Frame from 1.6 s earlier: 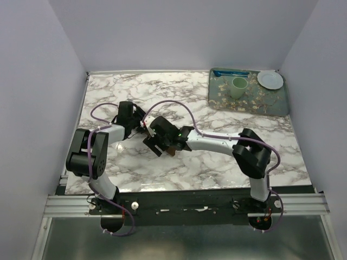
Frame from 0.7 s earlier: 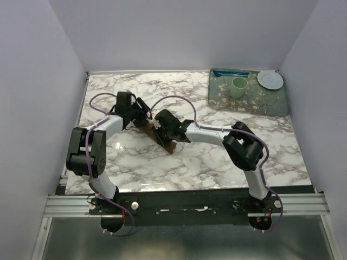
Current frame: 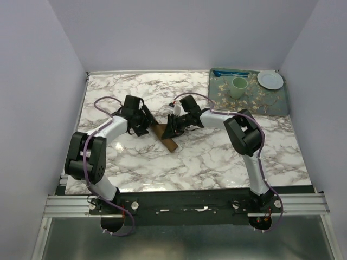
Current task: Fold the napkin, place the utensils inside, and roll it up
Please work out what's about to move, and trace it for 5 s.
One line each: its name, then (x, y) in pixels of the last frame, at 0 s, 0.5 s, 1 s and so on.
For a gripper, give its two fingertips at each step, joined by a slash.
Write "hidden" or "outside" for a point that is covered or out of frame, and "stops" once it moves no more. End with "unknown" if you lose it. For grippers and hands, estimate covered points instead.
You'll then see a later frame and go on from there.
robot's right gripper: (162, 139)/(165, 139) (162, 140)/(167, 140) (150, 141)/(162, 131) (159, 142)/(166, 136) (164, 138)/(166, 137) (163, 141)/(165, 141) (162, 138)/(170, 137) (156, 142)/(168, 131) (162, 141)/(170, 135) (164, 139)/(167, 138) (163, 142)/(166, 142)

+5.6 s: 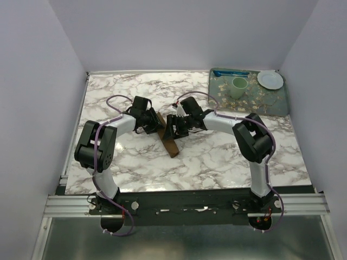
rolled brown napkin: (167, 135) (167, 135) (169, 134) (170, 133) (173, 131) (172, 134) (171, 135) stops
robot's left gripper: (158, 130)/(163, 126) (159, 130)/(164, 126) (161, 129)/(165, 125) (152, 129)/(160, 122) (157, 130)/(166, 124) (162, 128)/(170, 123) (163, 128)/(169, 124) (161, 129)/(170, 124) (154, 131)/(164, 125) (145, 131)/(155, 123) (152, 136)/(161, 128)
robot's right gripper: (163, 139)/(172, 139) (158, 143)/(172, 136) (163, 140)/(176, 132) (168, 135)/(173, 132) (169, 133)/(173, 132) (168, 136)/(171, 135) (167, 136)/(172, 136) (167, 137)/(174, 138) (169, 138)/(181, 136) (162, 144)/(176, 136) (168, 144)/(178, 139)

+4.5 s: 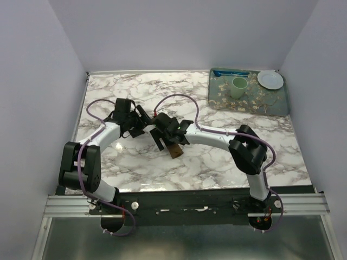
robot's left gripper: (145, 132)/(155, 123) (152, 136)/(161, 128) (159, 132)/(168, 124) (156, 135)/(165, 127) (155, 130)/(163, 123) (158, 130)/(165, 125) (159, 129)/(162, 126) (157, 130)/(163, 126) (143, 126)/(153, 118) (157, 135)/(166, 127) (160, 132)/(168, 125)
robot's right gripper: (162, 144)/(176, 136) (168, 144)/(178, 139) (170, 142)/(178, 140) (167, 141)/(179, 139) (168, 146)/(181, 139) (169, 144)/(182, 137) (166, 145)/(178, 137) (170, 142)/(175, 138) (170, 140)/(174, 138) (168, 140)/(171, 139) (167, 141)/(170, 141)

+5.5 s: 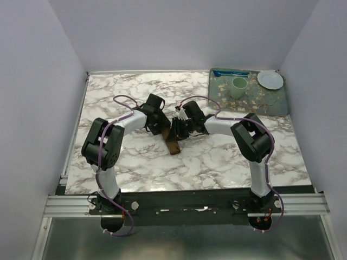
rolled brown napkin: (169, 134) (168, 136) (168, 138) (168, 138) (168, 138) (165, 132) (159, 121) (155, 115) stops
robot's left gripper: (162, 132)/(169, 126) (162, 131)/(169, 127) (161, 131)/(171, 126) (161, 131)/(170, 127) (163, 130)/(168, 129) (163, 127)/(167, 127) (156, 113)/(160, 114) (151, 104)/(159, 109) (149, 103)/(160, 109) (155, 97)/(169, 102) (141, 106)/(144, 104)
robot's right gripper: (167, 141)/(169, 141) (166, 142)/(168, 143) (165, 144)/(167, 145) (165, 144)/(167, 146) (164, 142)/(168, 146) (179, 138)/(188, 141) (191, 141)/(202, 142) (193, 144)/(204, 145) (193, 144)/(204, 145) (190, 137)/(201, 139) (172, 105)/(177, 107)

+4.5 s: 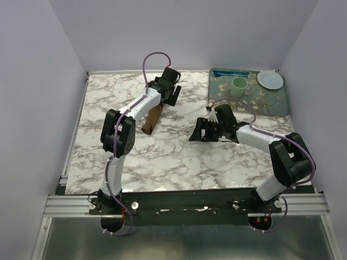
robot's left gripper: (155, 97)/(169, 102) (140, 104)/(144, 102) (152, 110)/(153, 109) (153, 115)/(154, 114) (153, 116)/(154, 115) (153, 114)/(154, 113) (149, 122)/(150, 121) (148, 125)/(149, 124) (147, 123)/(147, 123) (146, 123)/(147, 123) (149, 118)/(149, 118)
robot's right gripper: (190, 139)/(201, 140) (173, 106)/(179, 109) (159, 94)/(162, 96) (150, 101)/(151, 101) (151, 103)/(152, 104) (151, 103)/(152, 104) (151, 103)/(152, 104) (151, 103)/(152, 104) (151, 103)/(152, 103) (151, 101)/(151, 102) (152, 100)/(153, 100)

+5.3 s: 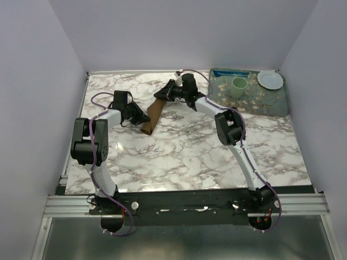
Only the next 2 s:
robot's left gripper: (149, 119)/(149, 119) (149, 116)/(149, 115) (148, 105)/(150, 104) (161, 115)/(170, 115) (153, 120)/(165, 123)
robot's right gripper: (154, 97)/(155, 97) (155, 98)/(155, 99) (161, 91)/(163, 92) (208, 124)/(217, 124) (225, 139)/(240, 140)

